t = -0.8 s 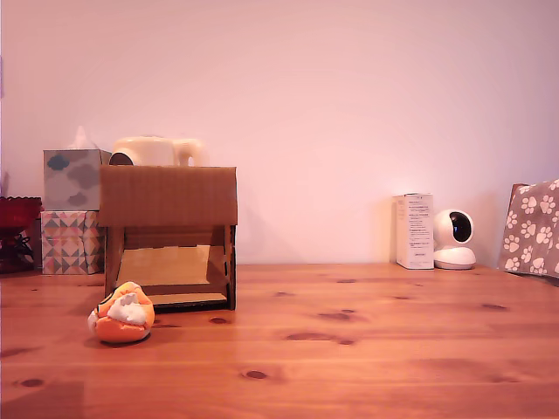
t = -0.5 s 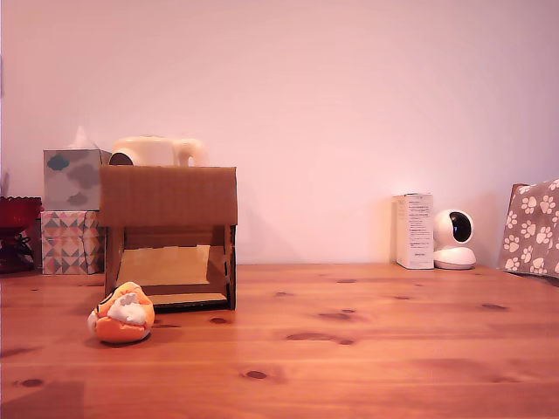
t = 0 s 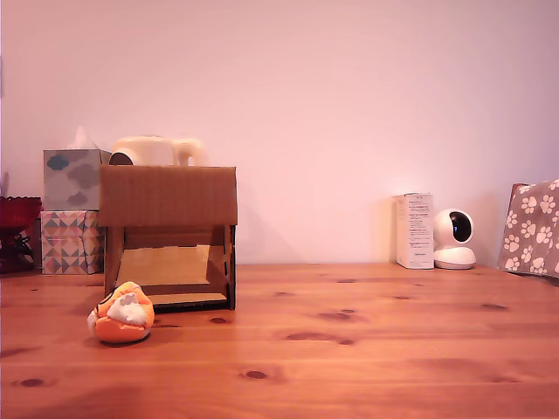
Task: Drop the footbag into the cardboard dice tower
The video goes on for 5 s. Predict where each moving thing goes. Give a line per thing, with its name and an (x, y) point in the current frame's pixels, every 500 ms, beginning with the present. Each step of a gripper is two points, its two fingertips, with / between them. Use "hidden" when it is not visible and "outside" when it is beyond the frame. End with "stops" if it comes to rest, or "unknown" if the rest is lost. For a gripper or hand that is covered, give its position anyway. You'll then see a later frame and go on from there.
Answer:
orange and white footbag: (121, 314) (121, 314) (121, 314) (121, 314) (121, 314) (121, 302) (121, 286) (121, 211) (130, 101) (164, 76) (177, 104)
gripper: outside outside (41, 213)/(41, 212) (60, 243)/(98, 235) (77, 270)/(132, 265) (117, 304)/(169, 305) (122, 329)/(142, 330) (127, 217)/(138, 215) (135, 123)/(145, 120) (172, 59)/(181, 56) (184, 116)/(193, 114)

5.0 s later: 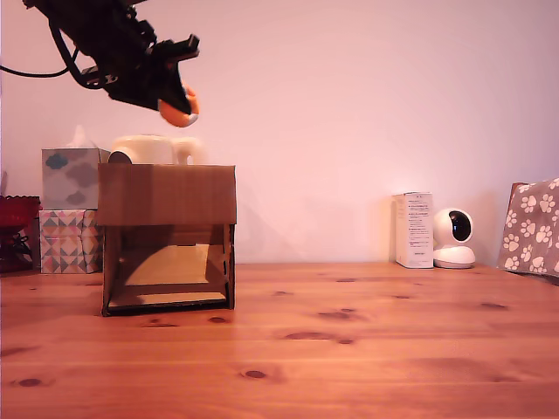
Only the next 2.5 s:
orange and white footbag: (177, 104) (177, 126) (155, 301) stops
gripper: (184, 116)/(193, 114) (175, 132)/(195, 128) (161, 129)/(194, 122) (169, 88)/(170, 88) (137, 123)/(137, 123) (68, 145)/(68, 145)

